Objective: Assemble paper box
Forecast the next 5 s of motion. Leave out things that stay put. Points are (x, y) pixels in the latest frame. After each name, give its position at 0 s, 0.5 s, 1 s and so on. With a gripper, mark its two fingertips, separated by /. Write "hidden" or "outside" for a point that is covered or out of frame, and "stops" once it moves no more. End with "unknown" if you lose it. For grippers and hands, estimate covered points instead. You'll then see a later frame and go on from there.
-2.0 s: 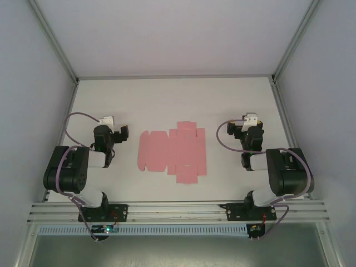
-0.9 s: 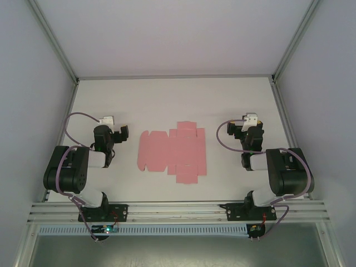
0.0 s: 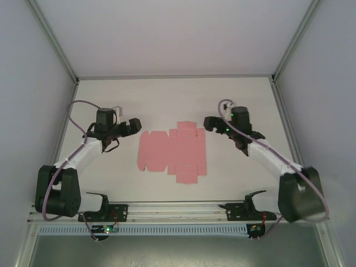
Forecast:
pink cardboard box blank: (175, 152) (175, 152) (176, 151) (180, 150) (183, 149) (184, 138) (189, 127) (184, 118) (184, 108) (174, 134) (180, 158)
robot's left gripper: (122, 127)/(138, 122) (137, 145)/(152, 140) (141, 145)/(156, 139) (152, 144)/(163, 138) (159, 138)/(162, 137) (162, 127)/(163, 127) (162, 126)/(163, 127) (153, 121)/(153, 122) (127, 121)/(145, 120) (103, 122)/(123, 115) (117, 126)/(135, 121)
robot's right gripper: (207, 119)/(223, 120) (187, 131)/(200, 133) (188, 131)/(201, 132) (190, 130)/(203, 131) (190, 131)/(202, 133) (212, 125)/(227, 127) (213, 137)/(223, 136) (216, 131)/(216, 131) (211, 122)/(211, 122) (204, 130)/(204, 129) (201, 137)/(201, 136)

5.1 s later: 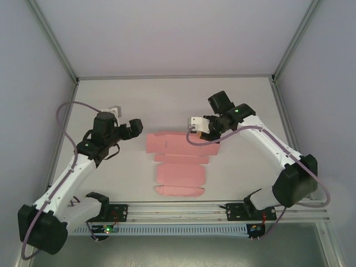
pink cardboard box blank: (181, 161) (179, 158) (178, 157) (173, 155) (170, 152) (172, 147) (171, 147) (170, 148) (167, 145) (168, 146) (172, 150)
robot's left gripper: (120, 126)/(138, 121) (132, 130)/(149, 127) (140, 133)/(155, 131) (146, 132)/(160, 130) (146, 130)/(160, 126) (128, 132)/(144, 127) (139, 138)/(149, 135) (151, 135)/(153, 135) (160, 134)/(161, 134) (167, 133)/(168, 133) (133, 125)/(153, 126)
robot's right gripper: (200, 135)/(200, 135) (192, 132)/(192, 132) (191, 131)/(191, 130) (190, 132)/(190, 131) (190, 132)/(190, 132) (195, 126)/(195, 126) (195, 131)/(195, 131) stops

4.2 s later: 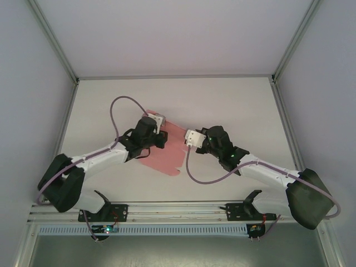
pink cardboard box blank: (166, 144) (169, 147) (173, 151) (176, 154) (181, 156) (185, 157) (185, 153) (183, 152) (183, 156) stops
robot's left gripper: (167, 133)/(167, 133) (159, 133)/(169, 135) (114, 126)/(133, 119) (137, 134)/(151, 130) (150, 137)/(160, 137) (158, 141)/(166, 143) (160, 141)/(168, 144) (163, 139)/(171, 143) (159, 141)/(167, 146) (156, 140)/(164, 146) (159, 139)/(167, 144)
robot's right gripper: (192, 133)/(192, 133) (196, 131)/(196, 131) (191, 134)/(191, 134) (191, 133)/(191, 133) (194, 132)/(194, 132) (197, 134)/(197, 134) (199, 132)/(199, 131) (196, 133)/(196, 133) (198, 138)/(198, 137) (197, 135)/(197, 135) (199, 140)/(199, 140)

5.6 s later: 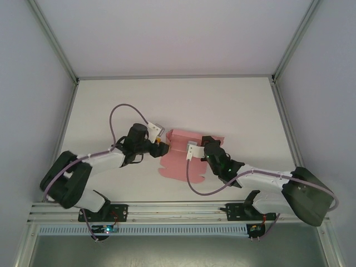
pink cardboard box blank: (186, 155) (186, 155) (186, 155) (185, 153) (183, 152) (181, 151) stops
robot's left gripper: (161, 139)/(170, 144) (135, 128)/(153, 131) (165, 138)/(173, 143) (168, 136)/(175, 140) (169, 133)/(174, 135) (168, 130)/(172, 131) (166, 131)/(170, 131) (164, 131)/(171, 131) (158, 133)/(170, 135) (163, 129)/(174, 132) (170, 127)/(175, 129)
robot's right gripper: (202, 137)/(202, 137) (202, 139)/(202, 138) (201, 137)/(201, 137) (201, 137)/(201, 137) (199, 137)/(199, 137) (196, 138)/(197, 138) (195, 139)/(195, 138) (196, 139)/(196, 139) (199, 139)/(199, 139) stops

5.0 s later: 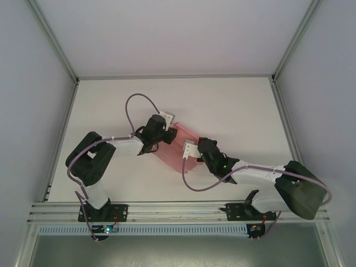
pink cardboard box blank: (181, 148) (179, 146) (175, 146) (174, 145) (174, 146) (174, 144) (173, 140) (175, 137) (176, 137) (175, 140) (174, 140)
robot's left gripper: (170, 127)/(175, 129) (168, 129)/(169, 129) (160, 127)/(161, 127) (160, 126)/(161, 127) (163, 128)/(164, 129) (163, 127)/(163, 127) (160, 123)/(161, 123) (158, 121)/(159, 121) (160, 120)/(161, 120) (165, 121)/(165, 121) (161, 121)/(162, 121)
robot's right gripper: (199, 140)/(199, 140) (199, 139)/(201, 133) (211, 130)/(227, 118) (205, 134)/(222, 119) (196, 133)/(211, 118) (186, 126)/(204, 113) (193, 121)/(214, 112) (223, 133)/(244, 131) (208, 145)/(226, 140) (199, 134)/(216, 127) (191, 134)/(210, 127)

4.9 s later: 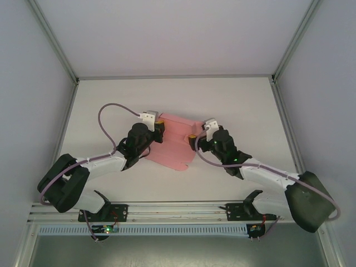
pink cardboard box blank: (174, 141) (174, 138) (174, 136) (175, 136) (174, 138) (171, 139) (170, 139) (170, 137) (177, 130) (182, 129) (181, 129)
robot's right gripper: (191, 135)/(209, 128) (192, 128)/(211, 122) (191, 127)/(212, 120) (233, 123)/(256, 122) (216, 124)/(229, 122) (197, 132)/(206, 125) (187, 134)/(194, 127) (183, 129)/(186, 126) (194, 116)/(195, 116) (198, 110)/(198, 110) (198, 111)/(198, 111)

